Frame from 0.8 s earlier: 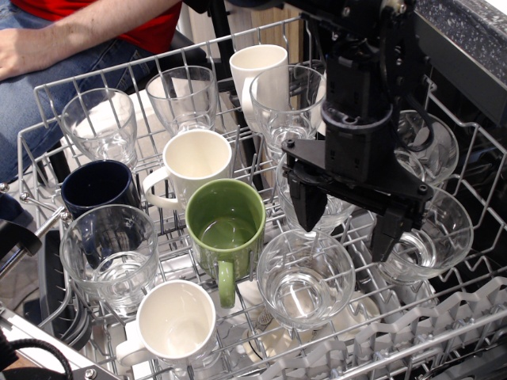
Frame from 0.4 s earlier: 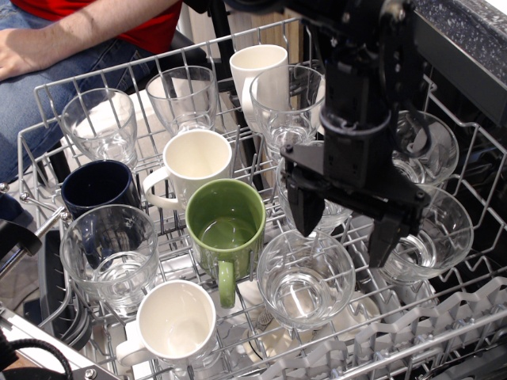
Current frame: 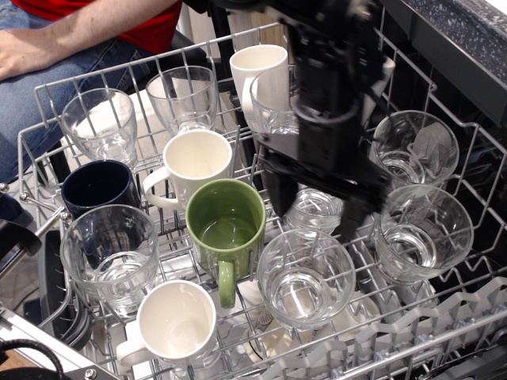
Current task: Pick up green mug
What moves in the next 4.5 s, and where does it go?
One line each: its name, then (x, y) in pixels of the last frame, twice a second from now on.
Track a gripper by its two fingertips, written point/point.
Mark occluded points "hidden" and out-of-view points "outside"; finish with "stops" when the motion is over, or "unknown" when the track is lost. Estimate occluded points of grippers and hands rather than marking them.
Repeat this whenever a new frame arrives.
green mug: (227, 234) (227, 234) (227, 234) (227, 234) (227, 234) (227, 234) (228, 233) (226, 233) (226, 211) (235, 190)
black robot gripper: (280, 216)/(345, 241) (253, 197)/(310, 223) (226, 178)/(274, 205) (199, 159)/(238, 187) (187, 175)/(222, 204) (189, 198)/(220, 226) (194, 206)/(211, 221) (192, 210)/(202, 218) (189, 188)/(199, 196) (196, 165)/(206, 173)

